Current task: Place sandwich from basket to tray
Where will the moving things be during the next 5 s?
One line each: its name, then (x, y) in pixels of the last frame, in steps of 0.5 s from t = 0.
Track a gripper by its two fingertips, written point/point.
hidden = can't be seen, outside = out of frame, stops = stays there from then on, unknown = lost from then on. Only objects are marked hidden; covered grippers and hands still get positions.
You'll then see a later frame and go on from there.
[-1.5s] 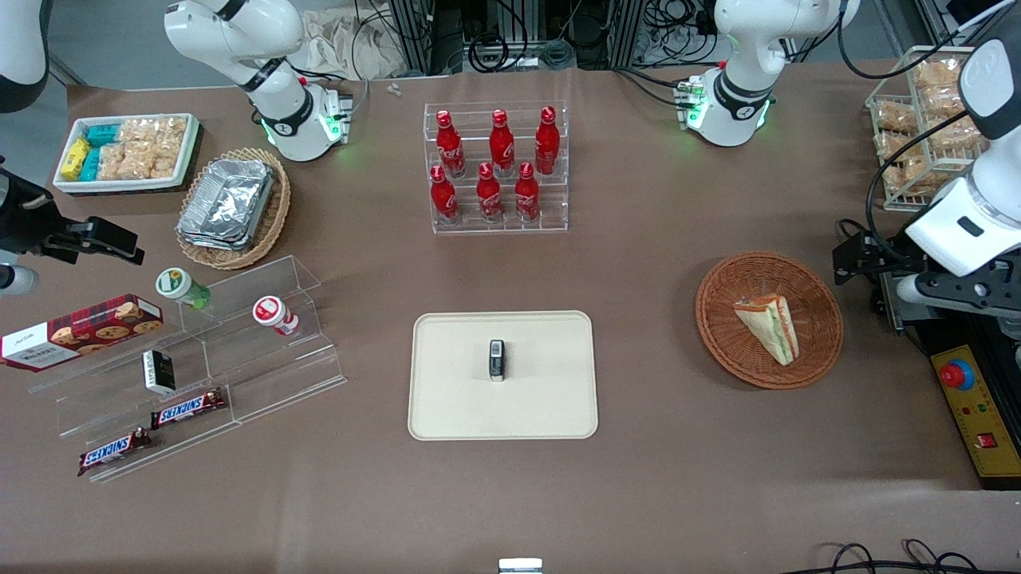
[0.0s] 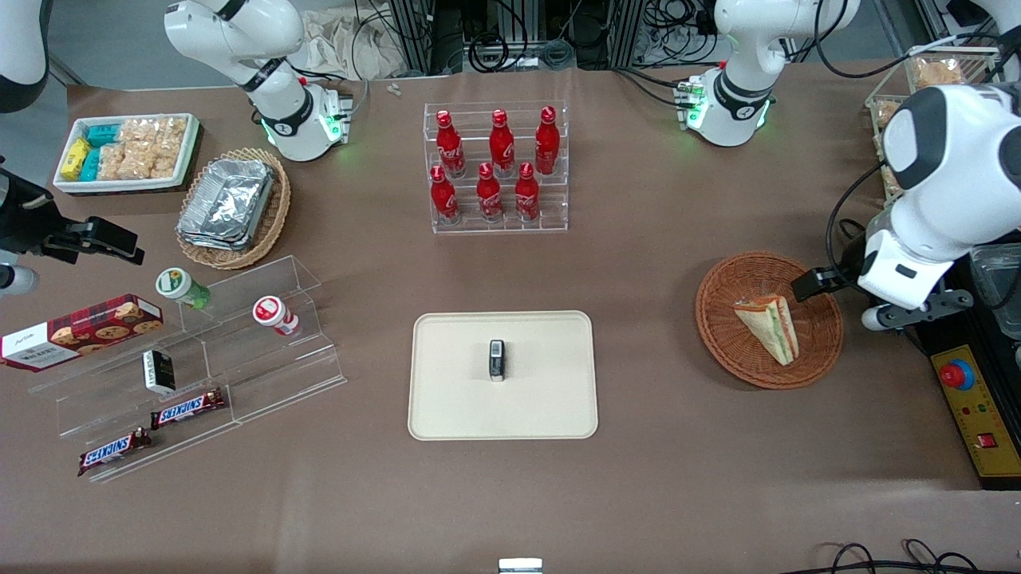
wrapped triangular sandwich: (771, 327) (771, 327) (771, 327) (771, 327) (771, 327) (771, 327) (785, 321) (800, 316) (790, 317) (741, 330) (691, 343)
right gripper: (855, 287)/(855, 316) (833, 297)/(828, 320) (811, 308)/(800, 325) (798, 314)/(784, 328) (792, 317)/(776, 330) (787, 320)/(768, 332) (799, 315)/(780, 327) (812, 310)/(793, 322) (802, 311)/(782, 323) (753, 326)/(732, 333) (705, 340)/(682, 344)

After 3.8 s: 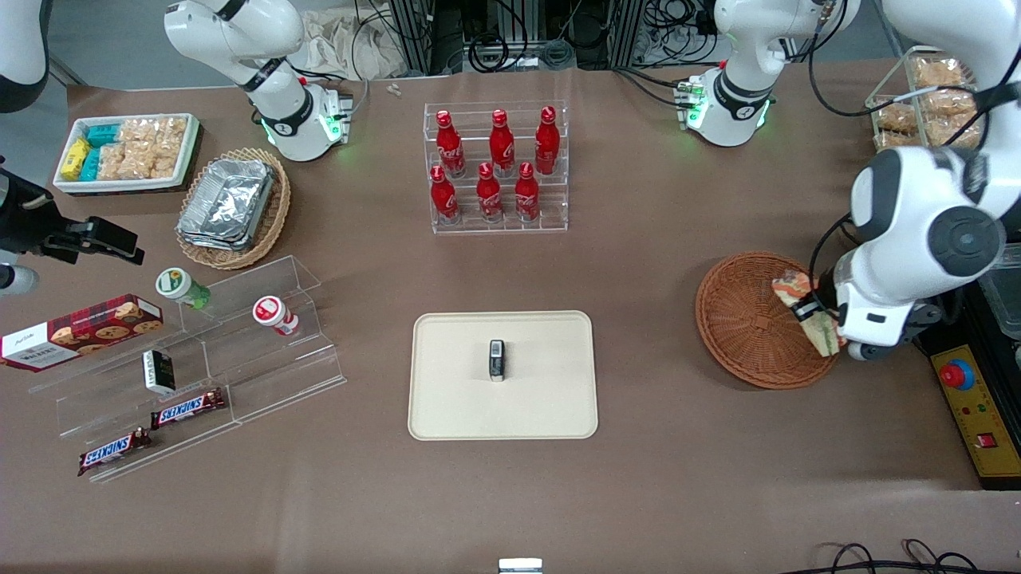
wrapped triangular sandwich: (809, 312) (759, 325) (710, 338) (660, 350) (617, 371) (574, 391) stops
right gripper: (820, 306)/(801, 319) (771, 320)/(751, 329) (723, 335)/(701, 340) (674, 349)/(650, 351) (630, 370)/(607, 371) (586, 391)/(563, 391) (582, 391)/(559, 391) (584, 388)/(559, 390) (616, 379)/(587, 380) (649, 371)/(614, 371) (701, 353)/(669, 358)

